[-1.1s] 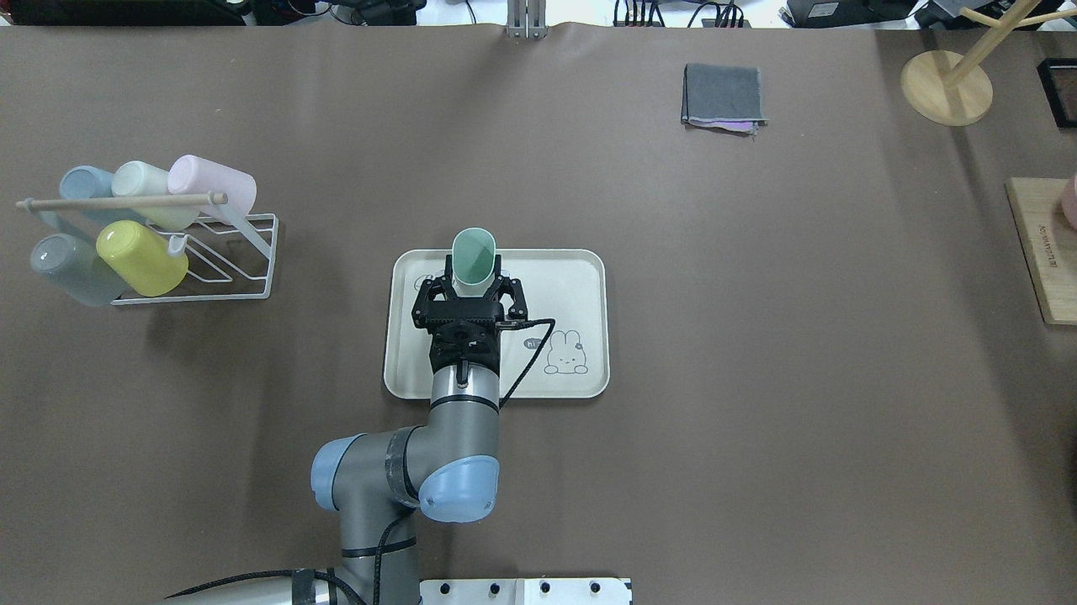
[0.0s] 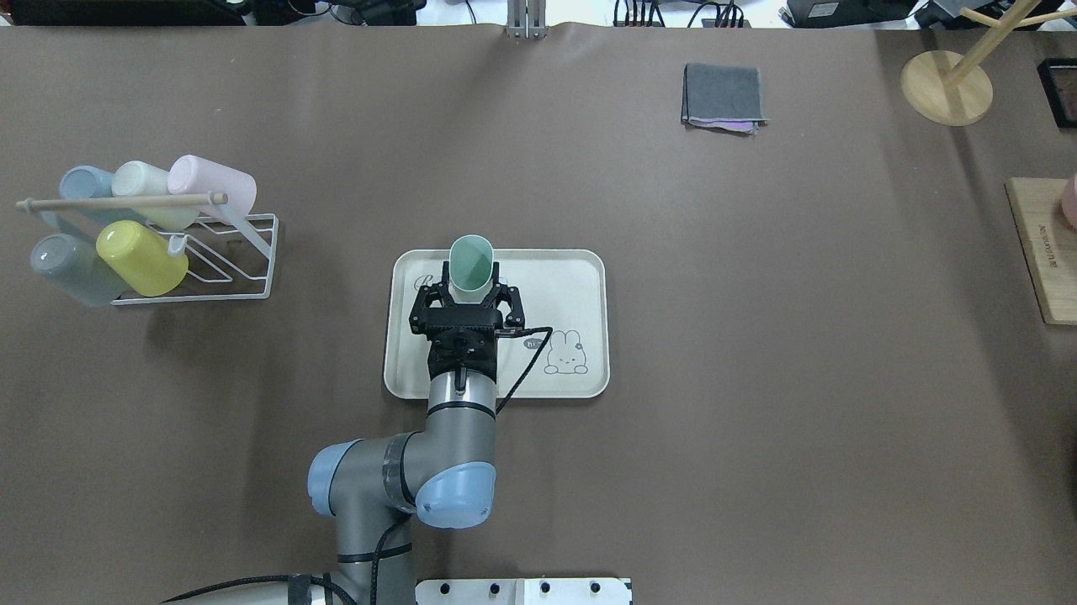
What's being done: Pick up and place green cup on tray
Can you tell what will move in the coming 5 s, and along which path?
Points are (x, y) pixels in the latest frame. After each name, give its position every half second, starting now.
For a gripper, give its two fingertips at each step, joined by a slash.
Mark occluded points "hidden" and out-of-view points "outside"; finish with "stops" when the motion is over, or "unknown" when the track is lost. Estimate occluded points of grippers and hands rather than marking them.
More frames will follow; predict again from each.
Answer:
robot's left gripper: (450, 266)/(494, 267) (439, 270)/(503, 272) (429, 260)/(496, 261) (379, 238)/(451, 237) (283, 215)/(361, 220) (200, 178)/(276, 190) (55, 104)/(131, 114) outside outside outside outside

